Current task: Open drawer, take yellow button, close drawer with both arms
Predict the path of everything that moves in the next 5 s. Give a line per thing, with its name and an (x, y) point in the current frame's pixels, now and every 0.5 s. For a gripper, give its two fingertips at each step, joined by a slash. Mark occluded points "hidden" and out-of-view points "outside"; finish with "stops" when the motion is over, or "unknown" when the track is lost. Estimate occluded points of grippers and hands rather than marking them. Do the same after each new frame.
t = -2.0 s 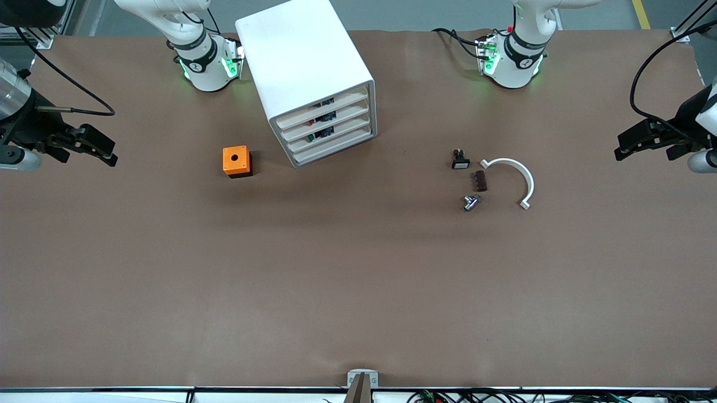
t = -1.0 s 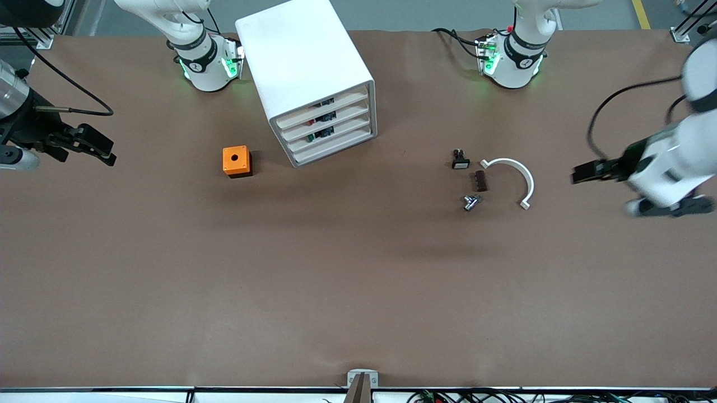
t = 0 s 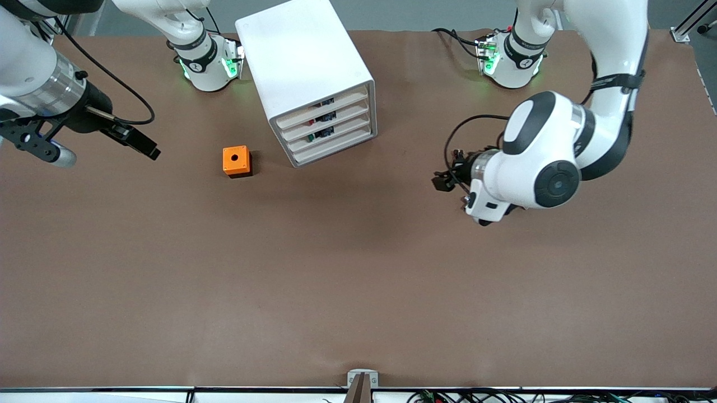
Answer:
white top drawer: (307, 67) (307, 67) (307, 67) (307, 67) (307, 67) (307, 67) (308, 69) (318, 93) (330, 123) stops
yellow push button with dark body: (320, 102) (320, 102) (320, 102) (320, 102) (320, 102) (320, 102) (320, 103) (329, 122) (341, 148) stops
robot's left gripper: (435, 175)/(465, 156) (387, 165)/(405, 134) (364, 162)/(372, 130) (350, 142)/(353, 113) (348, 112)/(351, 95) (348, 95)/(350, 87) (349, 94)/(350, 90) (356, 119)/(357, 115) (370, 145)/(370, 141) (369, 155)/(371, 141) (374, 182)/(386, 151)
robot's right gripper: (124, 137)/(157, 155) (154, 127)/(182, 151) (164, 125)/(192, 149) (165, 125)/(194, 149) (167, 124)/(196, 148) (167, 124)/(196, 148) (171, 123)/(199, 147) (187, 117)/(214, 143) (237, 103)/(261, 131) (294, 105)/(314, 133) (324, 121)/(342, 148)

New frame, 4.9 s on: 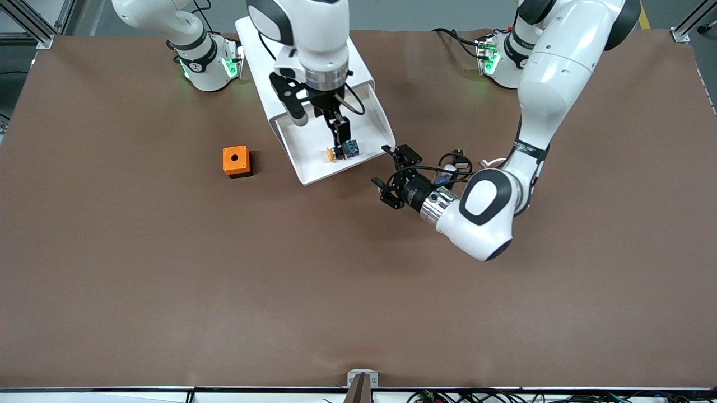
white top drawer: (332, 125) (332, 125) (332, 125) (332, 125) (332, 125) (332, 125) (332, 125) (331, 124) (324, 109) (313, 83) (307, 68)
yellow push button with dark body: (342, 151) (342, 151) (342, 151) (339, 150) (299, 165) (258, 180) (203, 203) (143, 230) (118, 249) (119, 259) (127, 260)
robot's left gripper: (373, 177)/(382, 148) (386, 191)/(405, 161) (389, 215)/(413, 190) (392, 226)/(419, 205) (396, 233)/(426, 216) (386, 226)/(418, 212) (358, 203)/(391, 193) (339, 184)/(371, 175) (325, 166)/(356, 156) (313, 147)/(343, 136) (306, 132)/(335, 120)
robot's right gripper: (319, 117)/(337, 144) (330, 132)/(347, 158) (336, 133)/(353, 157) (338, 145)/(345, 156) (328, 150)/(336, 161) (276, 160)/(287, 171) (204, 195)/(218, 204) (142, 219)/(157, 224) (113, 241)/(129, 243) (106, 255)/(120, 254) (125, 255)/(138, 254)

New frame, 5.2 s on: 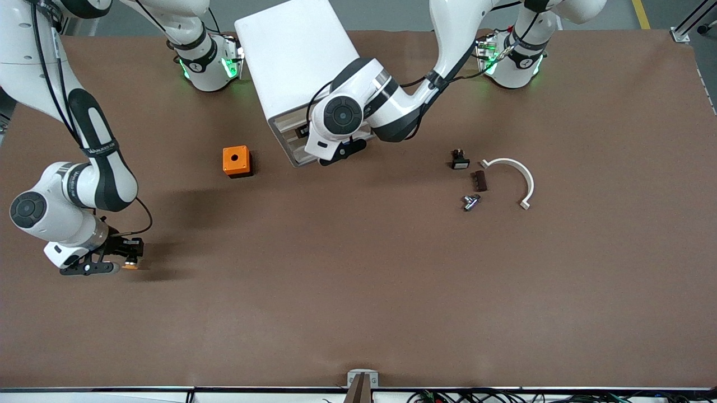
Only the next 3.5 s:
robot's left gripper: (306, 129)/(334, 117) (305, 127)/(333, 113) (313, 143)/(342, 129) (382, 195)/(412, 176) (479, 201)/(513, 184) (554, 181)/(593, 172) (595, 170)/(637, 164) (613, 169)/(656, 165)
robot's right gripper: (126, 254)/(139, 253) (121, 253)/(144, 251) (114, 253)/(145, 251) (101, 233)/(137, 232) (80, 199)/(120, 199) (51, 173)/(96, 173) (28, 165)/(76, 165) (40, 166)/(86, 167)

